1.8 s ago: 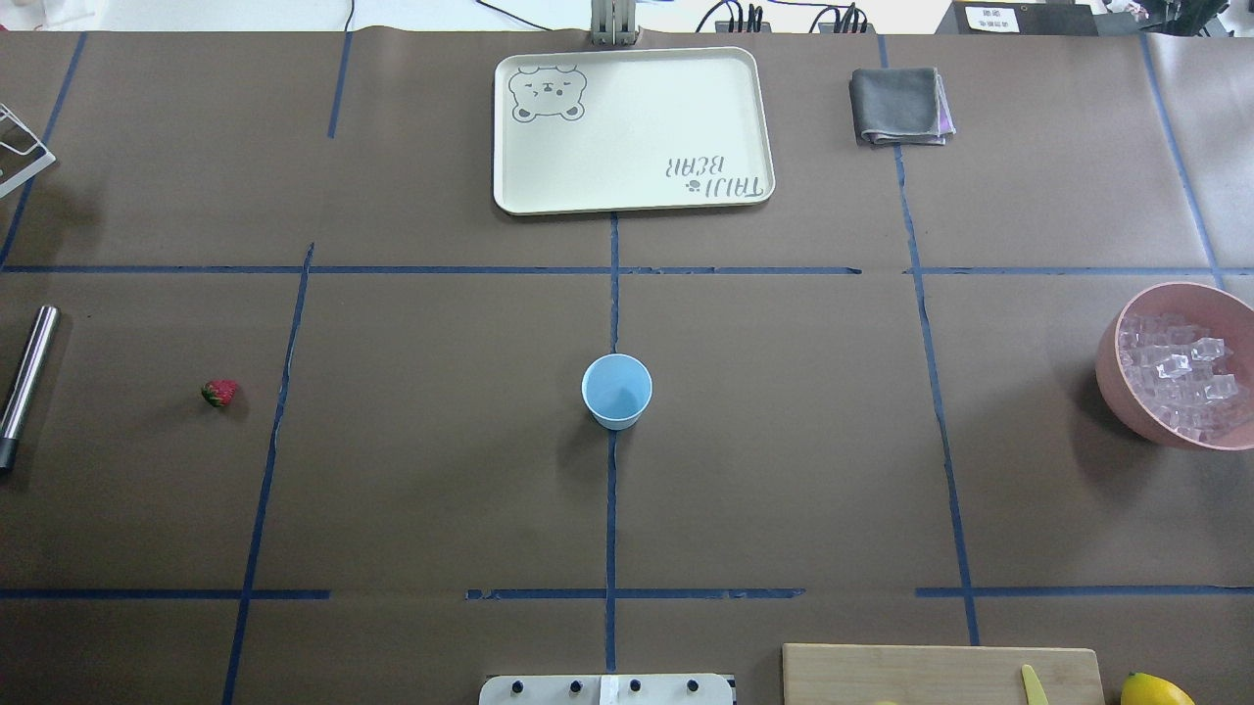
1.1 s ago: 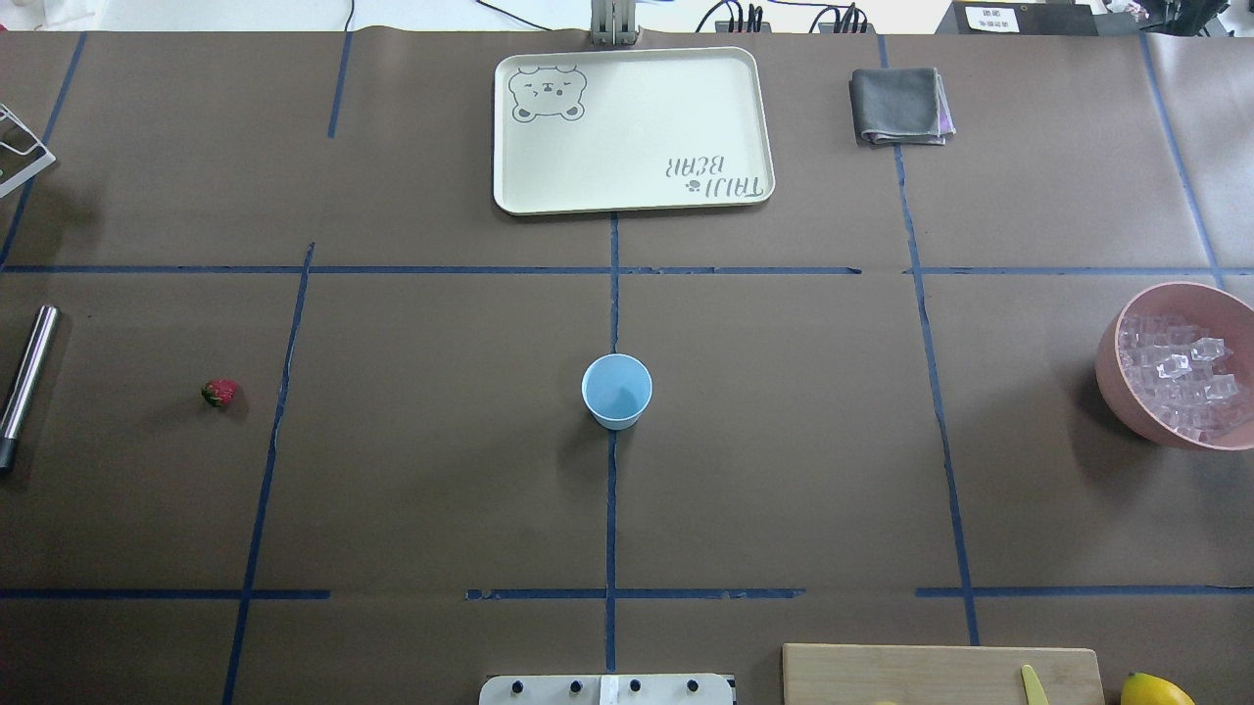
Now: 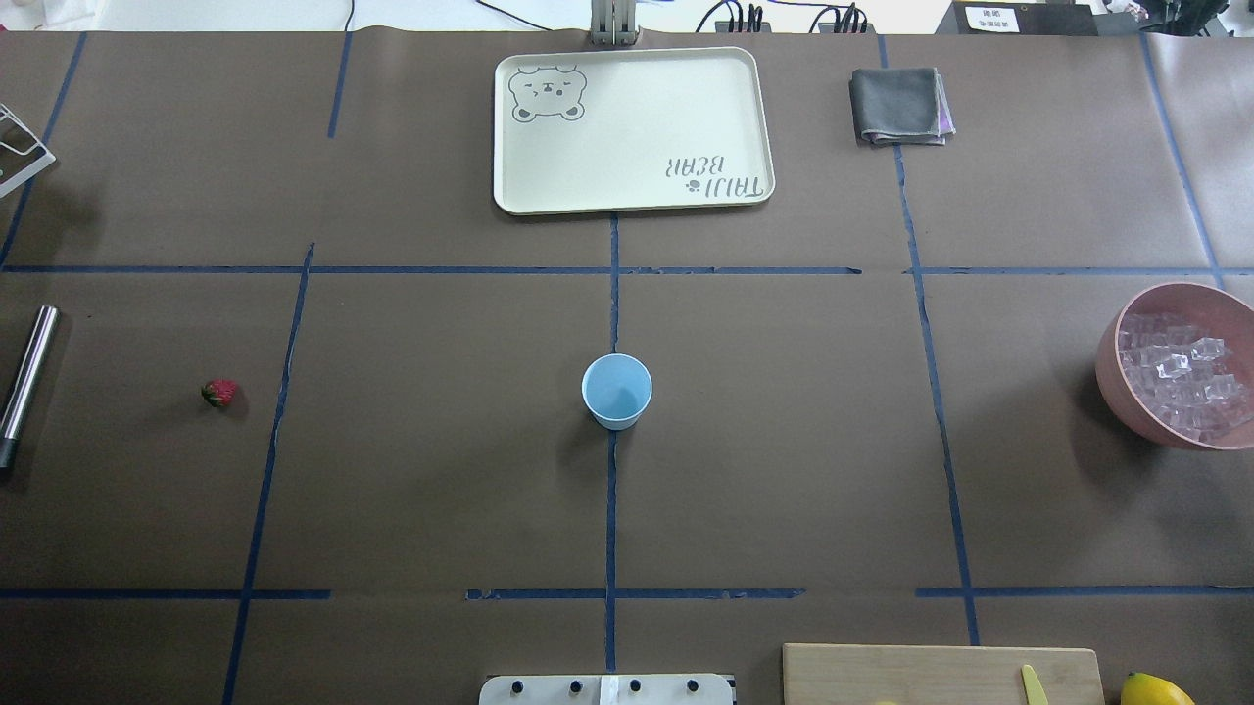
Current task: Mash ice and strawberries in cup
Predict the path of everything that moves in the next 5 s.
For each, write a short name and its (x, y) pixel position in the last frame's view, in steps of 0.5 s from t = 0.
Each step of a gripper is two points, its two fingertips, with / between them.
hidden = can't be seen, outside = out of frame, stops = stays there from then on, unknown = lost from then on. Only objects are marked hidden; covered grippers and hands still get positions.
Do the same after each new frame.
robot's right gripper: outside outside (1239, 365)/outside (1218, 383)/outside (1209, 391)/outside (1207, 395)/(1252, 388) (1199, 394)/(1243, 386) (1199, 393)/(1241, 385) (1210, 391)/(1227, 388) outside (1198, 278)/(1218, 275)

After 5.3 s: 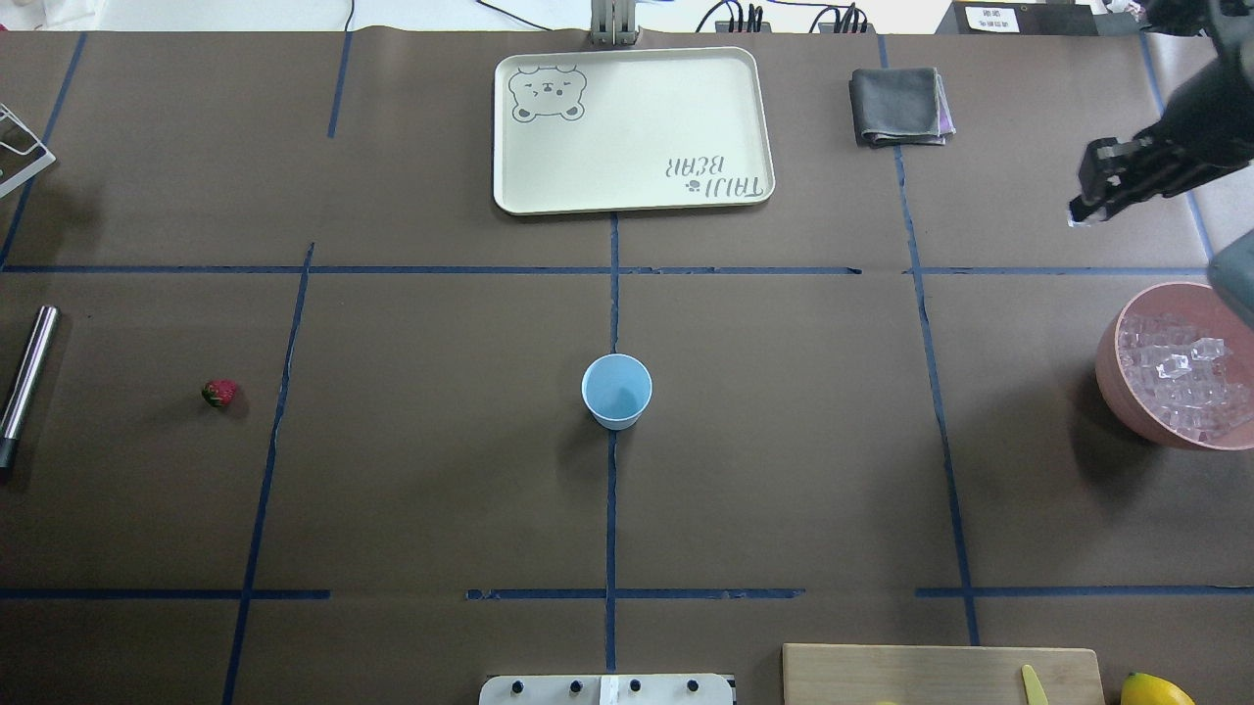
clear ice cube: (1080, 217) (901, 253) (723, 288) (619, 328) (613, 362) (615, 380) (615, 405) stops
robot's right gripper: (1075, 219)/(1095, 218) (839, 224)/(860, 225) (670, 274)/(690, 276) (605, 328)/(624, 330) (600, 360)/(619, 361) (604, 370)/(623, 371) (594, 371)/(633, 373) (580, 350)/(663, 355) (734, 265)/(822, 273) (967, 214)/(1056, 216) (1136, 260)/(1222, 258)

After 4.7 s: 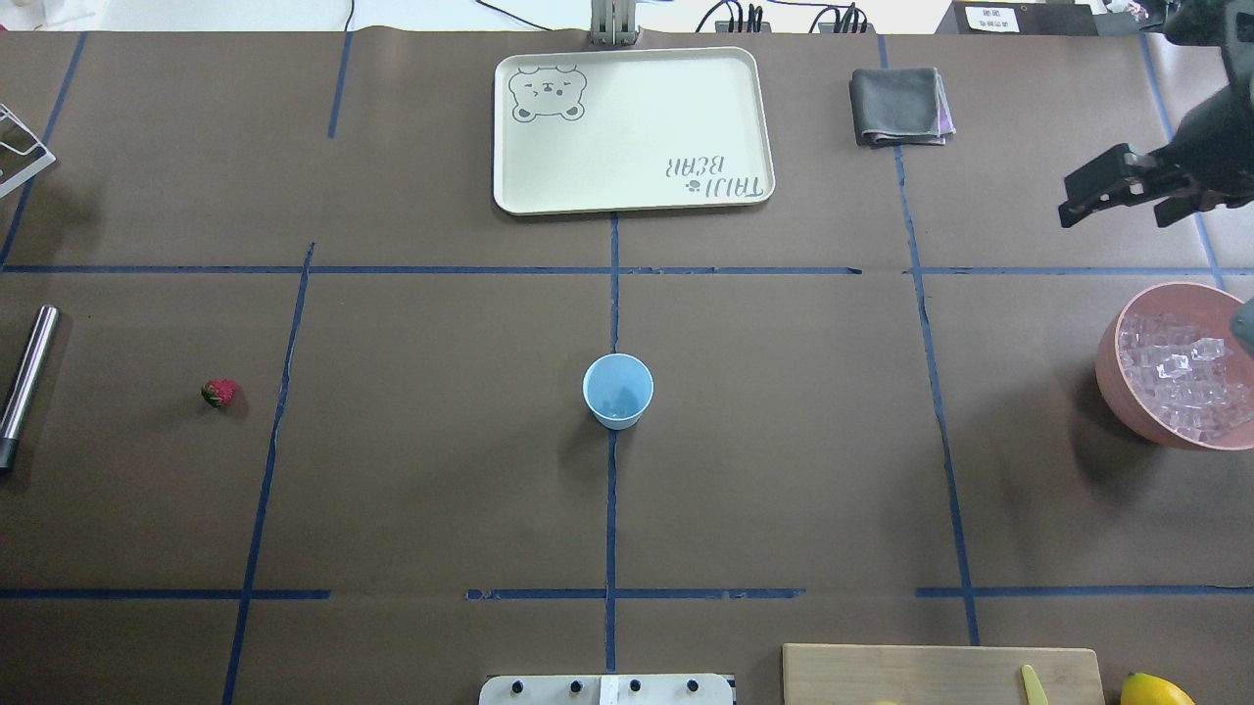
robot's right gripper: (1059, 223)/(1148, 222) (1167, 285)/(1250, 283) (1193, 310)/outside (1209, 328)/outside (1210, 338)/outside (1198, 350)/(1246, 342) (1198, 352)/(1241, 345) (1190, 354)/(1232, 347) (1189, 355)/(1232, 348) (1188, 360)/(1230, 353) (1193, 362)/(1222, 357)

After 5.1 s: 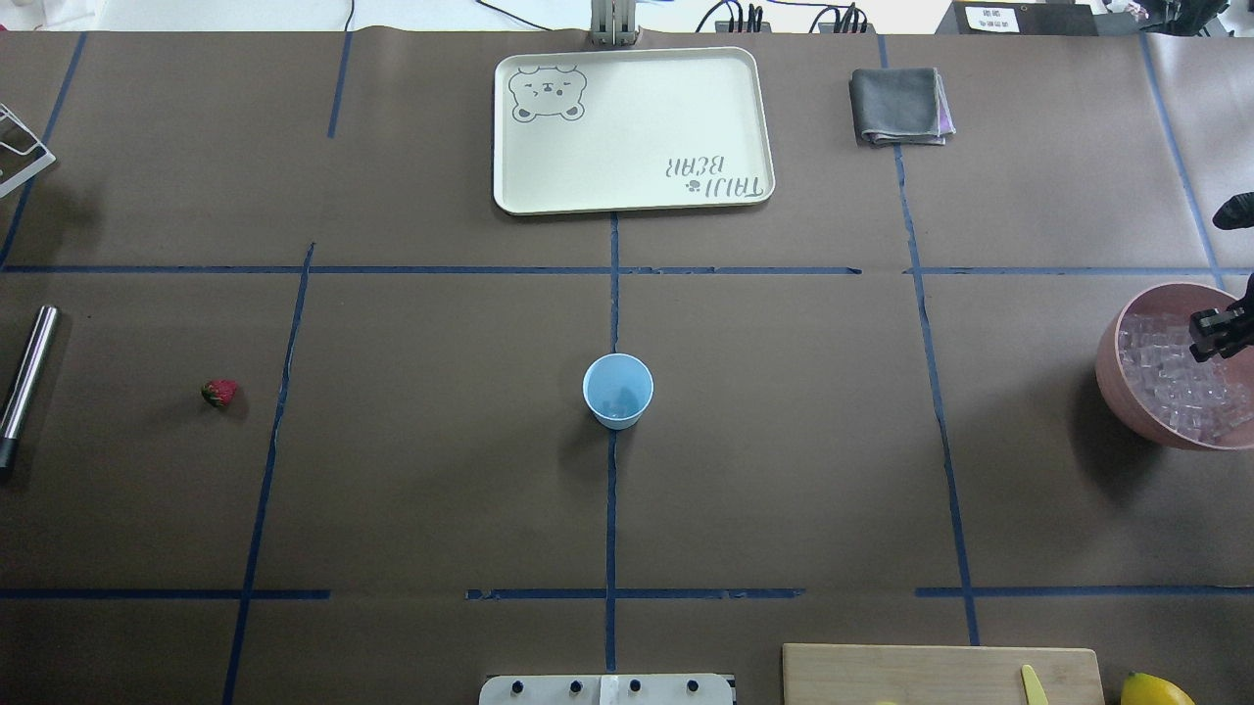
clear ice cube: (1209, 352) hidden hidden (758, 343) (728, 354) (683, 370) (637, 387) (618, 395) (609, 400) stops
robot's right gripper: (1195, 359)/(1215, 355) (1240, 346)/outside (1131, 273)/(1154, 270) (831, 318)/(854, 318) (644, 386)/(666, 387) (610, 403)/(631, 405) (609, 393)/(630, 395) (603, 389)/(624, 391) (589, 388)/(630, 390) (569, 376)/(650, 383) (652, 322)/(740, 331)

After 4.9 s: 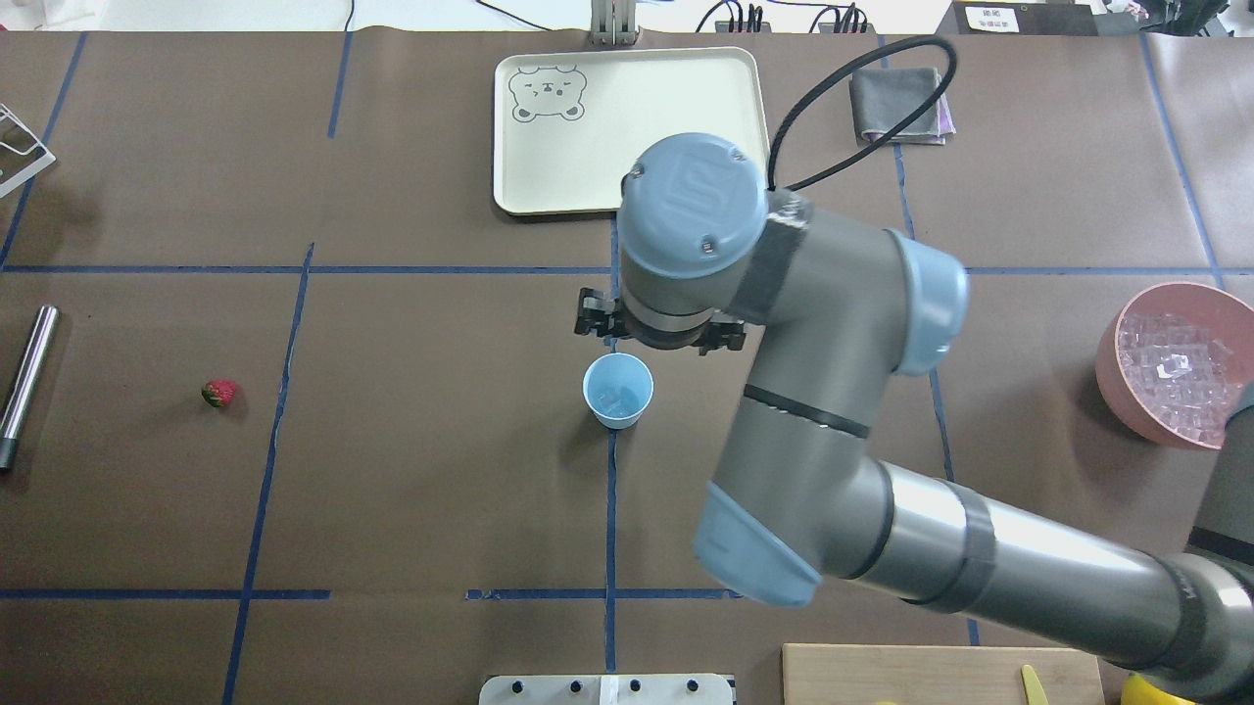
robot's right gripper: (611, 340)/(696, 349) (807, 284)/(902, 290) (1016, 282)/(1109, 277) (1119, 313)/(1201, 310) (1135, 340)/(1212, 341) (1146, 354)/(1214, 357) (1149, 353)/(1197, 355) (1152, 357)/(1200, 359) (1153, 363)/(1201, 366) (1153, 367)/(1201, 369) (1147, 375)/(1194, 377)

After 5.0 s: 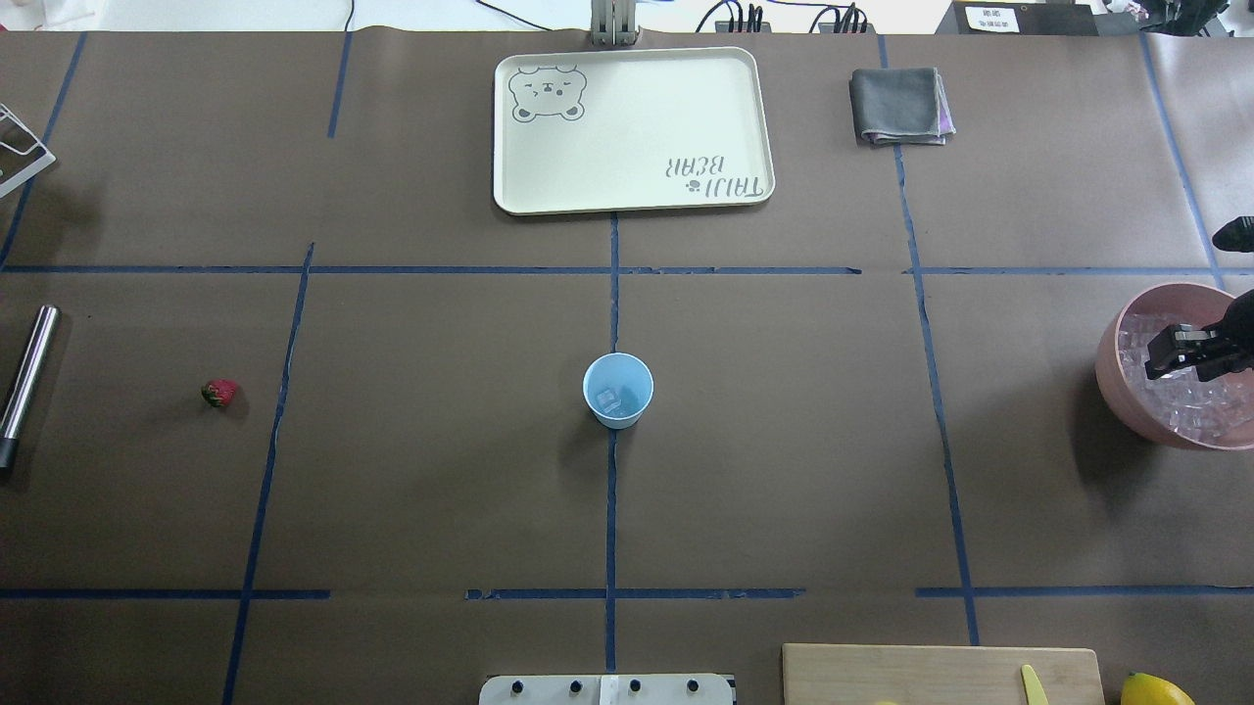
clear ice cube: (1172, 366) (1172, 371) (1182, 357) (1111, 305) (836, 308) (696, 342) (604, 376) (611, 383) (619, 396) stops
robot's right gripper: (1147, 375)/(1194, 377) (1149, 377)/(1184, 378) (1171, 359)/(1192, 360) (1108, 304)/(1130, 305) (829, 303)/(853, 304) (638, 356)/(661, 358) (593, 376)/(614, 378) (600, 383)/(621, 385) (606, 386)/(630, 388) (591, 384)/(640, 388) (597, 338)/(680, 348)

